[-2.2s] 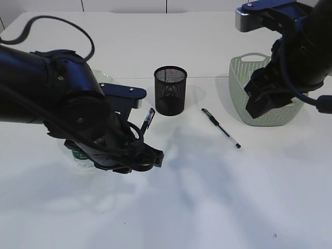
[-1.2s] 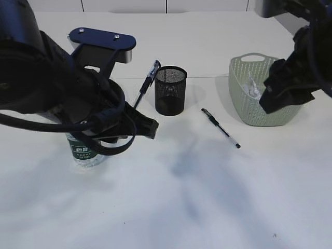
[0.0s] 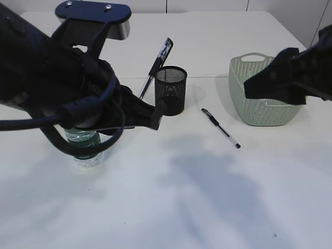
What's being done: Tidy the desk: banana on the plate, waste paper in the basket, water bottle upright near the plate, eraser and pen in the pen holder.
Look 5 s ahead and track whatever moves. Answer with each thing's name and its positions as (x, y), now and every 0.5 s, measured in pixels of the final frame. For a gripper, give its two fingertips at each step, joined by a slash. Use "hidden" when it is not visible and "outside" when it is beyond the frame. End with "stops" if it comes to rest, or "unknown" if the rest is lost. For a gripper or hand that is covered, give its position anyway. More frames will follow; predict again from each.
black-capped clear pen: (146, 85) (145, 78) (145, 78) (145, 78) (146, 78) (147, 78) stops
robot's left gripper: (130, 115)/(132, 116) (128, 110)/(130, 110) (128, 110)/(130, 110) (128, 110)/(130, 110) (129, 110)/(131, 110) (131, 110)/(133, 110) (132, 111)/(133, 111) (132, 111)/(133, 111) (131, 112)/(133, 112) (109, 113)/(140, 119) (90, 84)/(132, 93)
robot's right gripper: (247, 91)/(268, 88) (188, 71)/(205, 79) (160, 70)/(174, 83) (153, 59)/(167, 73) (148, 49)/(162, 63) (148, 45)/(162, 59) (145, 51)/(157, 63) (144, 57)/(152, 65) (146, 57)/(148, 59) stops

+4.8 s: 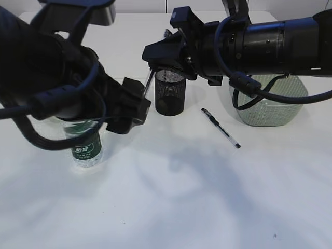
black-capped clear pen: (150, 78) (149, 78) (148, 78) (153, 72) (158, 66) (177, 32) (173, 32) (180, 39) (178, 48) (177, 56) (175, 69)
robot's left gripper: (101, 102)/(141, 110) (50, 44)/(90, 50) outside outside outside outside outside outside stops
robot's right gripper: (146, 58)/(148, 60) (146, 58)/(148, 60) (144, 58)/(146, 60) (144, 58)/(145, 60) (156, 48)/(158, 50) (176, 8)/(178, 9) (170, 12)/(172, 12) (178, 28)/(180, 28) (175, 39)/(177, 39) (174, 42)/(176, 42) (173, 43)/(177, 43)

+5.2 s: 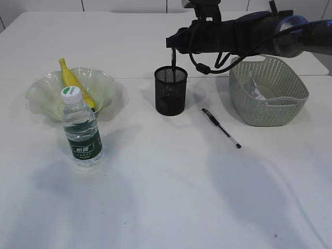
black-capped clear pen: (174, 74) (165, 82) stops
robot's right gripper: (172, 44)/(178, 43) (172, 44)/(178, 43) (173, 25)/(179, 24) (195, 16)/(202, 15) (215, 31)/(223, 29) (216, 70)/(224, 68) (210, 86)/(218, 83) (206, 100)/(217, 96) (205, 107)/(215, 104) (202, 107)/(212, 104) (194, 100)/(205, 97)

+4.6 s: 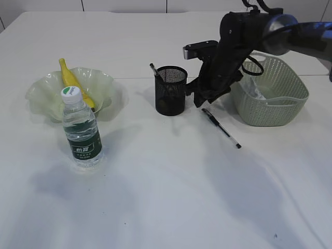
black-capped clear pen: (221, 128) (221, 128) (221, 128) (221, 128) (221, 128) (221, 128) (221, 128) (221, 128) (219, 129) (219, 125) (225, 112)
robot's right gripper: (198, 103)/(208, 100) (194, 100)/(205, 97) (195, 107)/(206, 103) (200, 113)/(210, 109) (202, 112)/(213, 109) (202, 112)/(213, 109) (202, 112)/(212, 109) (202, 117)/(212, 114) (204, 117)/(209, 115) (207, 118)/(209, 117) (211, 99)/(213, 99)

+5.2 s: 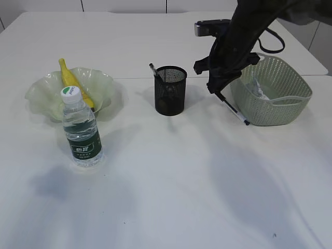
black-capped clear pen: (228, 104) (245, 102) (261, 116) (243, 104) (236, 67) (224, 57) (216, 44) (197, 38) (181, 37) (176, 44) (174, 54)
robot's right gripper: (213, 89)/(216, 89) (224, 86)/(226, 85) (239, 96)/(241, 95) (227, 80)/(229, 79) (228, 41)/(230, 40) (217, 33)/(220, 32) (212, 20)/(215, 19) (192, 14)/(195, 14) (177, 11)/(180, 11) (169, 23)/(171, 22) (169, 38)/(171, 37)

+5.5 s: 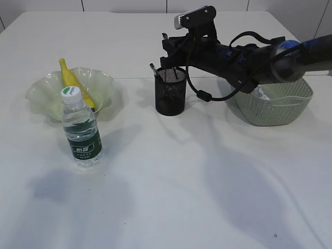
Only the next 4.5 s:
black-capped clear pen: (172, 63) (170, 72) (167, 80) stops
robot's right gripper: (167, 44)/(169, 43) (166, 45)/(170, 43) (164, 46)/(172, 42) (182, 36)/(191, 32) (219, 31)/(229, 26) (221, 58)/(231, 55) (252, 75)/(264, 72) (314, 82)/(331, 80) outside outside

